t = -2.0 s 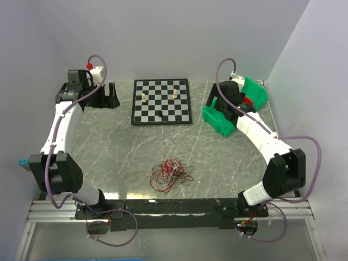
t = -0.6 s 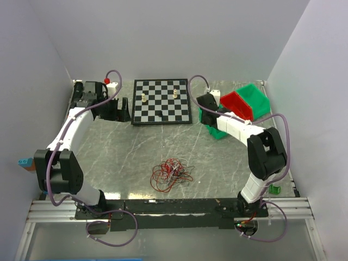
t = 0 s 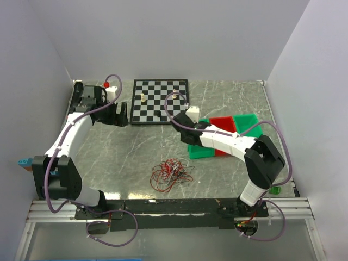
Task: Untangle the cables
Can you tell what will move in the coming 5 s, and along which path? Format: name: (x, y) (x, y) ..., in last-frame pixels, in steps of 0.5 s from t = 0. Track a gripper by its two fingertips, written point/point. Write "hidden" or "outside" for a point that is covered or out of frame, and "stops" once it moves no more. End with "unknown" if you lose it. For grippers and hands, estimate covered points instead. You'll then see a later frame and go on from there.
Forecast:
green and red three-compartment bin: (225, 136) (204, 142) (188, 142) stops
red cable: (171, 175) (170, 176) (170, 176) (170, 176) (170, 176) (170, 176) (170, 176) (169, 176) (169, 176) (169, 175) (177, 168)
red cable: (168, 175) (167, 176) (167, 176) (167, 176) (167, 176) (167, 176) (166, 176) (166, 176) (166, 177) (164, 175) (157, 173)
white cable: (175, 171) (174, 171) (174, 171) (174, 171) (174, 171) (174, 171) (174, 171) (174, 171) (173, 171) (172, 170) (166, 169)
thin black cable: (175, 173) (175, 174) (175, 174) (175, 174) (175, 174) (174, 174) (173, 174) (172, 174) (171, 174) (167, 173) (155, 171)
robot's left gripper: (112, 120)/(128, 123) (112, 121)/(128, 125) (110, 125)/(126, 129) (130, 135)/(142, 146) (150, 155)/(157, 169) (156, 160)/(162, 175) (160, 169)/(160, 171) (159, 168)/(159, 168) (156, 168)/(157, 169) (153, 167)/(153, 167) (129, 161)/(129, 161)
robot's right gripper: (187, 137)/(189, 137) (166, 144)/(169, 144) (141, 142)/(152, 141) (171, 153)/(184, 152) (185, 179)/(195, 178) (184, 177)/(189, 177) (190, 180)/(191, 180) (183, 179)/(195, 181) (184, 175)/(192, 179) (191, 175)/(191, 175) (215, 165)/(215, 165)

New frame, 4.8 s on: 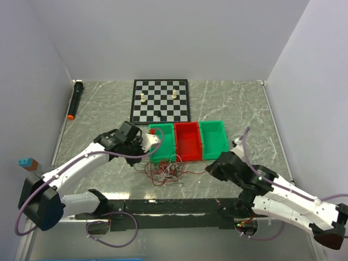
red cable: (171, 172) (188, 159) (210, 133) (252, 116) (239, 94) (243, 78) (232, 86) (221, 104) (213, 118) (208, 123) (212, 132)
red cable: (162, 173) (149, 172) stops
white cable: (169, 169) (160, 169) stops
thin black cable: (160, 171) (147, 172) stops
robot's left gripper: (140, 161)/(140, 161) (120, 167)/(120, 167) (120, 166)/(120, 166) (119, 164)/(119, 164) (123, 156)/(123, 156) stops
robot's right gripper: (207, 169)/(207, 169) (230, 147)/(230, 147) (256, 116)/(256, 116) (275, 87)/(275, 87) (270, 62)/(270, 62) (267, 39)/(267, 39) (249, 47)/(249, 47) (225, 78)/(225, 78) (217, 100)/(217, 100) (204, 106)/(204, 106) (226, 126)/(226, 126)

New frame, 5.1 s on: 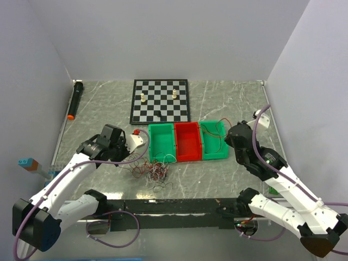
red cable: (214, 135) (209, 138) (210, 140) (213, 142) (214, 142) (213, 143) (211, 143) (213, 145) (219, 148) (213, 144) (210, 143)
robot's right gripper: (230, 130)/(230, 130) (224, 133)/(224, 133) (217, 138)/(217, 138) (209, 137)/(214, 138) (207, 129)/(220, 133) (200, 125)/(213, 127) (191, 136)/(200, 135) (199, 133)/(199, 133) (211, 133)/(211, 133) (205, 137)/(205, 137) (199, 127)/(206, 129)

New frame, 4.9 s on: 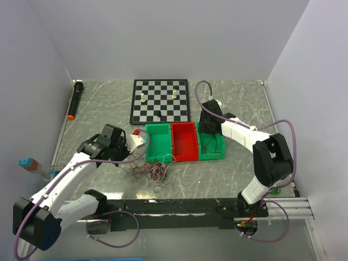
red cable: (150, 171) (150, 171) (150, 171) (150, 171) (150, 171) (161, 171) (171, 172) (175, 172) (169, 172) (153, 175) (140, 177)
white cable: (159, 169) (159, 169) (159, 169) (159, 169) (160, 168) (181, 160) (199, 153) (198, 155) (175, 170) (159, 176) (149, 178)
thin black cable: (149, 172) (150, 170) (149, 172) (149, 172) (149, 172) (151, 173) (153, 173) (153, 161) (136, 140) (113, 119) (110, 114)
robot's left gripper: (124, 158)/(124, 158) (128, 154)/(128, 155) (126, 161)/(126, 161) (124, 162)/(124, 162) (124, 161)/(124, 162) (119, 161)/(119, 161) (108, 169)/(108, 169) (114, 140)/(114, 140) (112, 118)/(112, 118) (83, 75)/(83, 75) (86, 64)/(86, 64)
robot's right gripper: (200, 130)/(206, 131) (197, 128)/(206, 129) (172, 166)/(179, 164) (171, 160)/(177, 157) (177, 158)/(177, 158) (209, 139)/(209, 139) (241, 120)/(241, 120) (225, 123)/(225, 123) (189, 158)/(189, 158) (182, 175)/(182, 175) (173, 167)/(181, 162)

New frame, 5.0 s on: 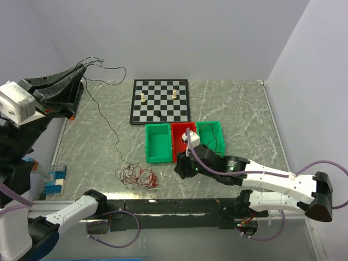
red cable: (140, 177) (141, 177) (144, 176) (145, 177) (151, 178) (159, 180) stops
white cable: (148, 178) (149, 177) (150, 177) (151, 176) (157, 176) (167, 177) (171, 177) (173, 176) stops
thin black cable: (109, 114) (112, 115) (112, 114) (87, 104) (75, 107) (87, 125) (96, 120) (104, 109) (120, 109) (122, 110) (127, 115)
robot's left gripper: (86, 64)/(86, 64) (90, 66)/(90, 66) (91, 66)/(91, 66) (46, 36)/(46, 36) outside outside outside outside (99, 52)/(99, 52) (100, 61)/(100, 61) (103, 67)/(103, 67)
robot's right gripper: (174, 169)/(182, 164) (136, 158)/(145, 145) (118, 157)/(125, 147) (143, 177)/(149, 172) (163, 182)/(167, 178) (177, 185)/(177, 185) (183, 187)/(183, 187) (172, 169)/(179, 165) (152, 145)/(164, 133) (127, 134)/(138, 119) (134, 115)/(134, 115)

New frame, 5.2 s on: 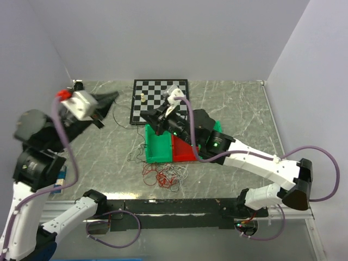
thin black cable: (132, 130) (141, 145) (148, 153) (148, 151) (147, 148) (147, 145) (146, 147) (142, 151) (139, 144) (133, 139) (128, 134)
robot's left gripper: (119, 91)/(119, 92) (138, 122)/(140, 125) (142, 130)/(145, 138) (139, 126)/(140, 128) (123, 108)/(135, 121) (118, 108)/(135, 128) (132, 119)/(144, 139) (142, 117)/(151, 131) (144, 117)/(144, 117) (136, 112)/(136, 112) (130, 103)/(130, 103)
robot's right gripper: (141, 113)/(141, 113) (143, 114)/(143, 114) (141, 116)/(141, 116) (143, 115)/(143, 115) (147, 112)/(147, 112) (154, 107)/(154, 107) (151, 109)/(151, 109) (144, 110)/(144, 110) (147, 124)/(157, 114) (159, 158)/(171, 146) (142, 161)/(153, 148)

